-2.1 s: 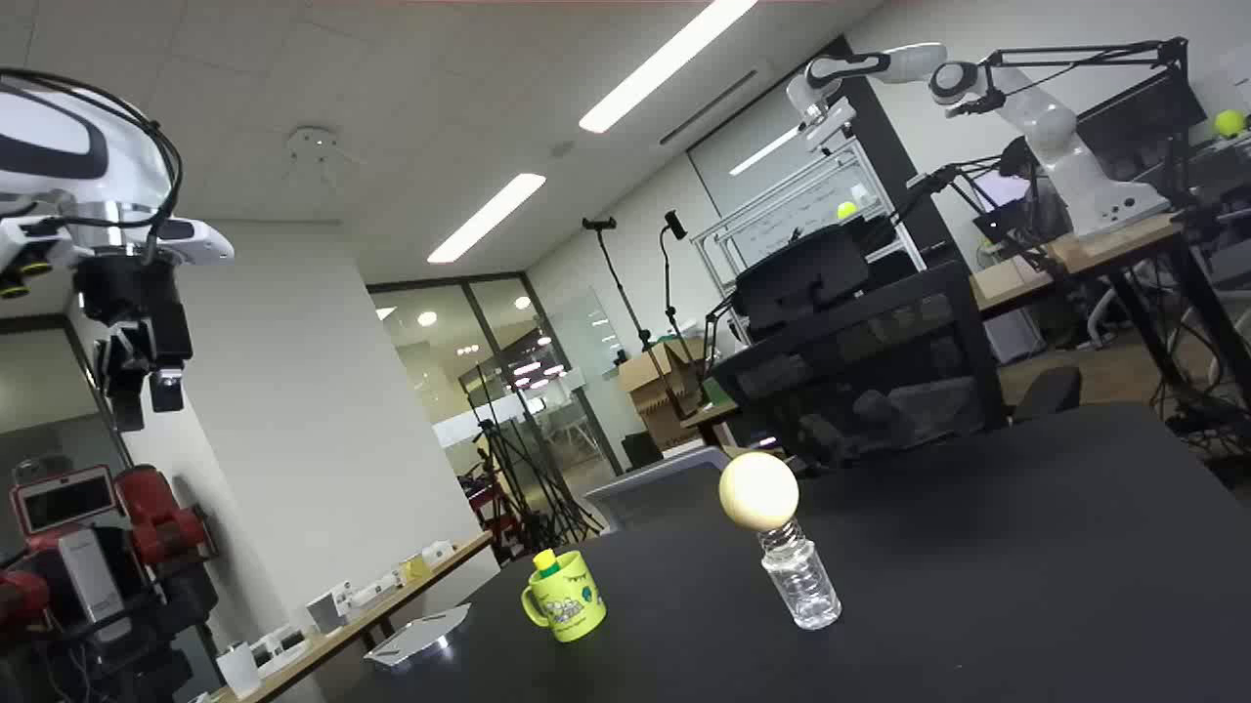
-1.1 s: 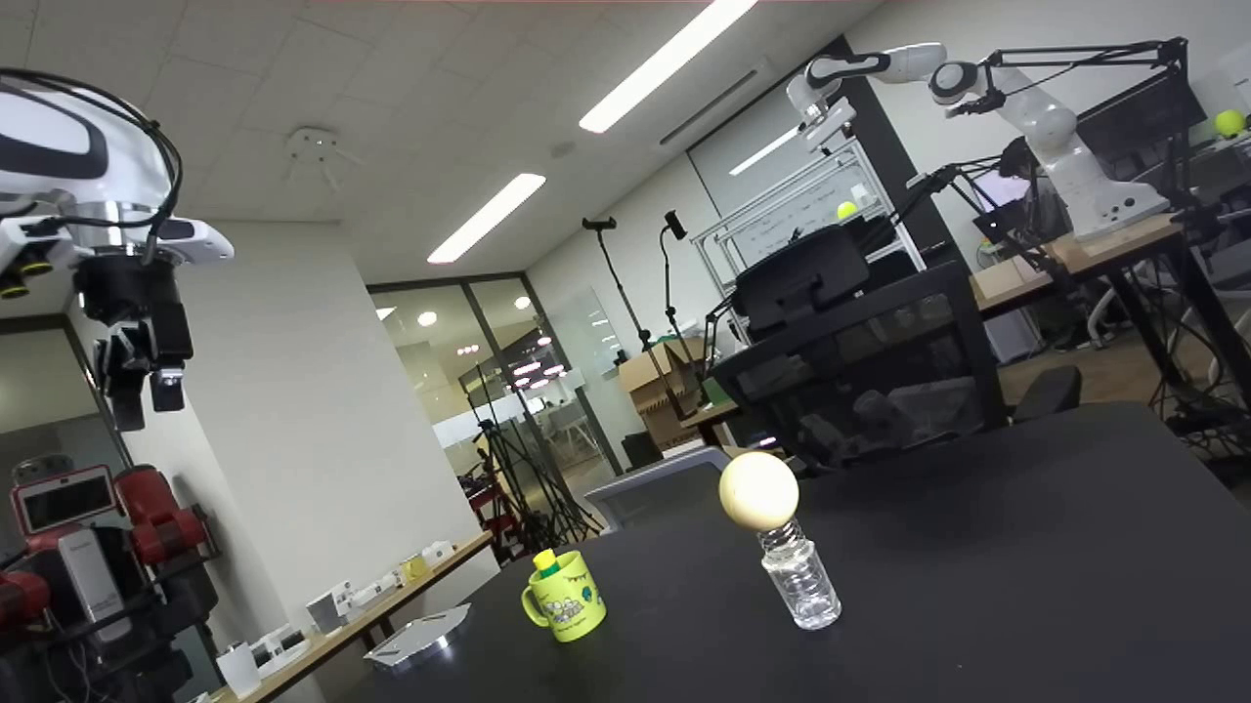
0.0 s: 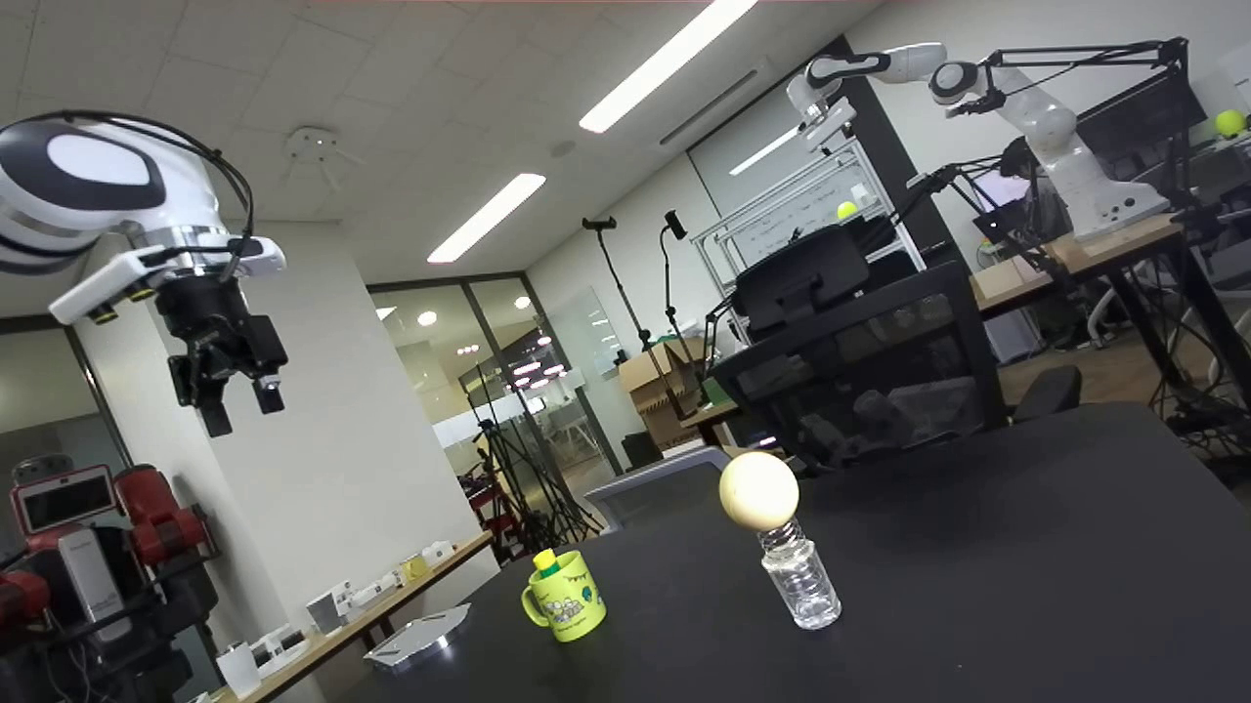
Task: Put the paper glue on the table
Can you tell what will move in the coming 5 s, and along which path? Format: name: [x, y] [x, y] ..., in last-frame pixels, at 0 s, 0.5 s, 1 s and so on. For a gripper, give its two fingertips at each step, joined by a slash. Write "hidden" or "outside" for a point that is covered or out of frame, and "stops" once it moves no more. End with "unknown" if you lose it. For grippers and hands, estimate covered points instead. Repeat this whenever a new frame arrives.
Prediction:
gripper: [272, 411]/[224, 432] [383, 407]/[332, 438] [396, 407]/[345, 440] [418, 412]/[365, 445] [489, 411]/[435, 443] [526, 419]/[475, 448] [541, 459]/[490, 487] [546, 492]/[494, 518] [546, 496]/[494, 523] [552, 496]/[502, 524] [563, 516]/[513, 545]

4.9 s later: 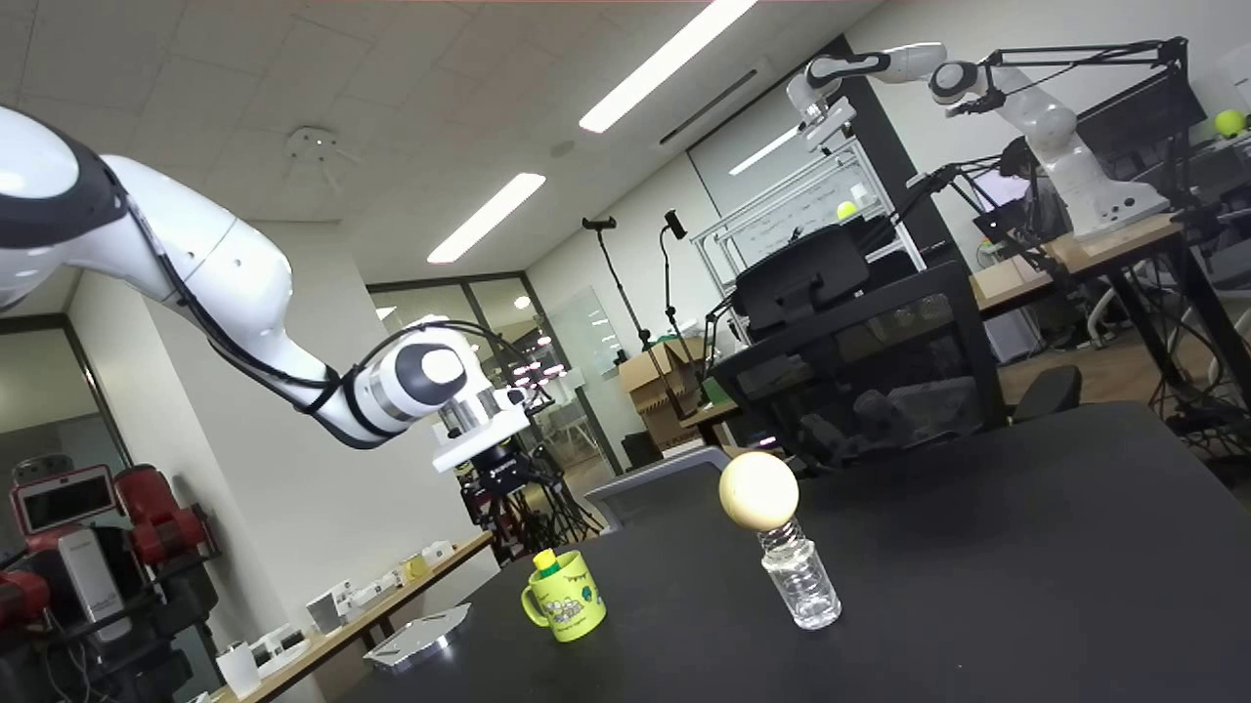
green and yellow glue stick: [563, 592] [563, 592] [557, 586] [552, 579] [539, 565] [508, 543] [487, 543] [487, 543] [493, 545] [493, 545] [470, 548]
gripper: [561, 509]/[511, 538] [567, 535]/[517, 564] [565, 555]/[527, 576] [555, 568]/[536, 578] [541, 537]/[522, 547] [507, 515]/[488, 526] [488, 518]/[468, 529] [488, 518]/[469, 529] [492, 519]/[473, 530] [493, 521]/[476, 531] [467, 524]/[451, 533]

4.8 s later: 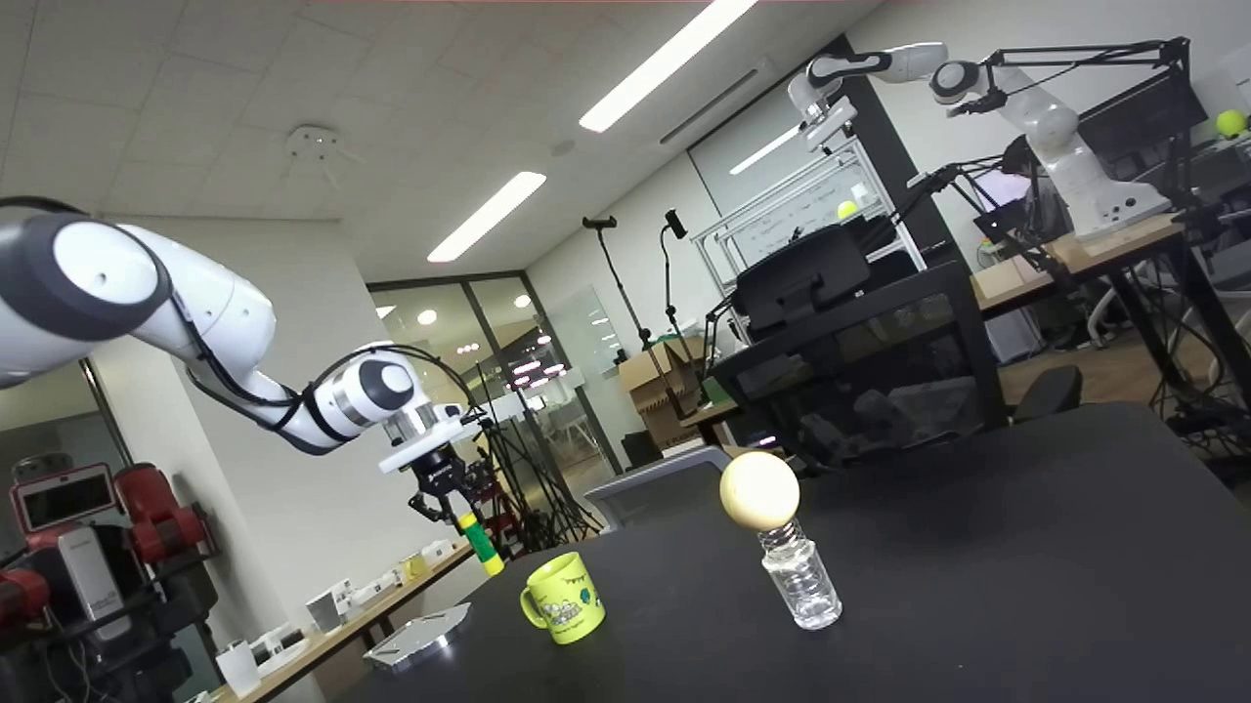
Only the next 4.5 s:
green and yellow glue stick: [481, 545] [453, 552] [453, 557] [455, 561] [444, 564] [429, 579] [432, 589] [436, 599] [443, 607] [450, 613]
gripper: [481, 524]/[464, 534] [452, 532]/[436, 541] [455, 531]/[438, 541] [456, 539]/[440, 549] [444, 544]/[428, 554] [427, 559]/[412, 570] [431, 569]/[416, 580] [432, 578]/[418, 588] [441, 591]/[426, 602] [449, 589]/[425, 607]

